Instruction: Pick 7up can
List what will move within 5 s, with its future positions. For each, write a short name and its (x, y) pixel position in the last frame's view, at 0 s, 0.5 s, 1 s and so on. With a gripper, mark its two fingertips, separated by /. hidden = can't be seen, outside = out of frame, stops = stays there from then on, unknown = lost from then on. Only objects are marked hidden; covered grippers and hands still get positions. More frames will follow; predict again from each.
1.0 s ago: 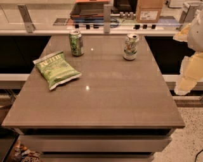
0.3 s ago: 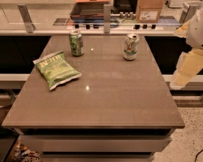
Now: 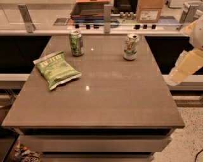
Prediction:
robot gripper: (169, 83)/(181, 31) (161, 74)/(184, 29) (152, 61)/(183, 22) (145, 53)/(179, 18) (141, 51)/(175, 17) (135, 50)/(168, 21) (129, 49)/(160, 25) (124, 49)/(153, 29) (122, 50)/(147, 32) (121, 51)/(143, 35) (121, 52)/(138, 38)

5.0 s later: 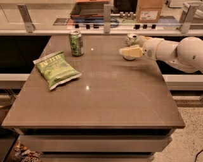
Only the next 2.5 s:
white and green 7up can: (131, 47) (130, 47) (128, 47) (128, 45) (129, 37) (129, 32)
robot gripper: (121, 52)/(138, 38) (121, 51)/(136, 39) (122, 49)/(134, 40) (122, 46)/(132, 38) (123, 40)/(134, 31) (124, 36)/(135, 27)

